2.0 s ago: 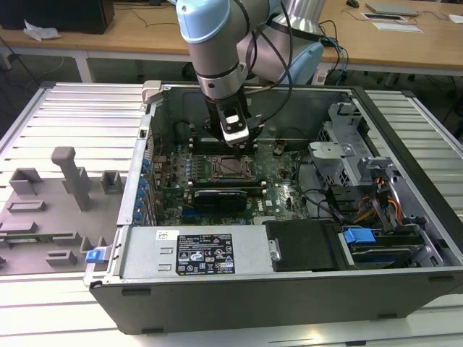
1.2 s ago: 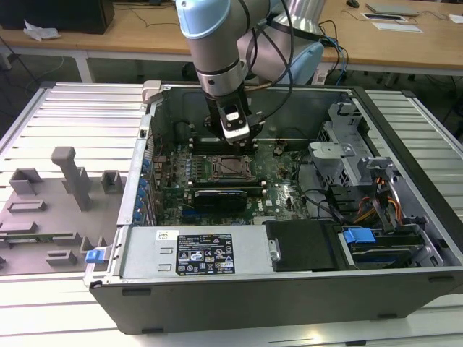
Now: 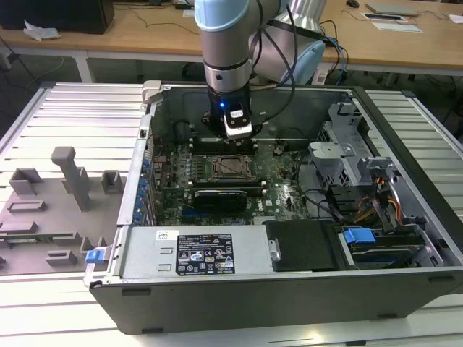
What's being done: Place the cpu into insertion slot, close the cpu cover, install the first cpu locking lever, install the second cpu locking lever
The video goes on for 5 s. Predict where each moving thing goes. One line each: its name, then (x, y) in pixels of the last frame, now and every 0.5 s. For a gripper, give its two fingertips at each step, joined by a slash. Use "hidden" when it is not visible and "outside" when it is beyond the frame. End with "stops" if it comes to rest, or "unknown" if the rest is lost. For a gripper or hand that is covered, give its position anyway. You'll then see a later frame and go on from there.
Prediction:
gripper: (236, 152)/(235, 152) (234, 152)/(233, 152) (233, 154)/(233, 154) (233, 157)/(233, 157) (234, 156)/(233, 156) (234, 158)/(234, 158) (234, 160)/(234, 160) stops

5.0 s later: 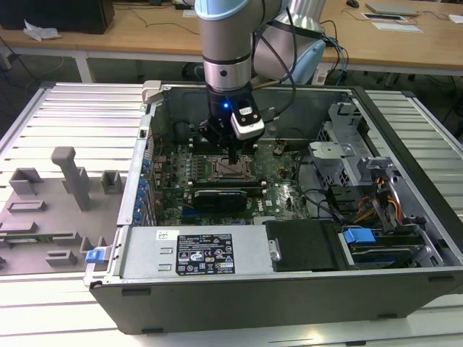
gripper: (234, 162)/(234, 162) (234, 160)/(234, 160) (234, 160)/(234, 160) (234, 160)/(234, 160) (235, 157)/(234, 157) (235, 151)/(235, 151) (236, 154)/(235, 154) (237, 165)/(237, 165) (237, 172)/(237, 172) (235, 171)/(235, 171) (233, 170)/(232, 170)

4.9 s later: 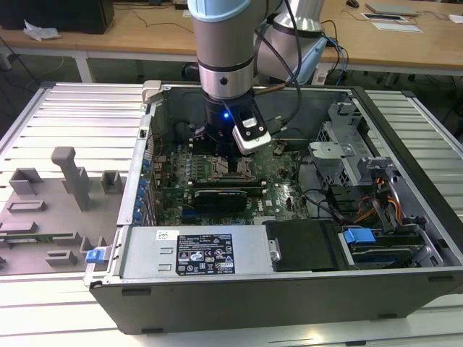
second metal cpu locking lever: (227, 168) (227, 169) (227, 169) (227, 172) (226, 173) (226, 174) stops
gripper: (233, 170)/(233, 170) (230, 170)/(229, 170) (229, 170)/(228, 170) (225, 171)/(225, 171) (224, 173)/(224, 173) (221, 174)/(221, 174) (219, 176)/(219, 176) (214, 178)/(214, 178) stops

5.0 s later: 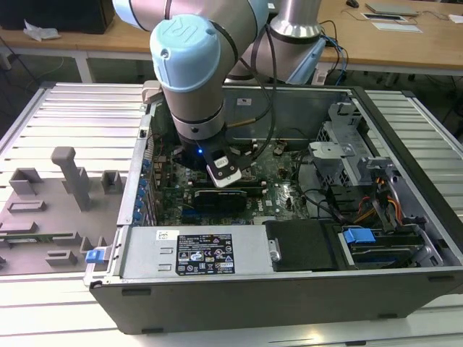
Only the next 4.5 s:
gripper: (213, 177)/(213, 177) (213, 175)/(213, 175) (213, 168)/(213, 168) (214, 168)/(213, 168) (214, 164)/(214, 164) (221, 164)/(220, 164) (225, 167)/(225, 167) (221, 171)/(221, 171) (218, 176)/(218, 176) (217, 177)/(216, 177)

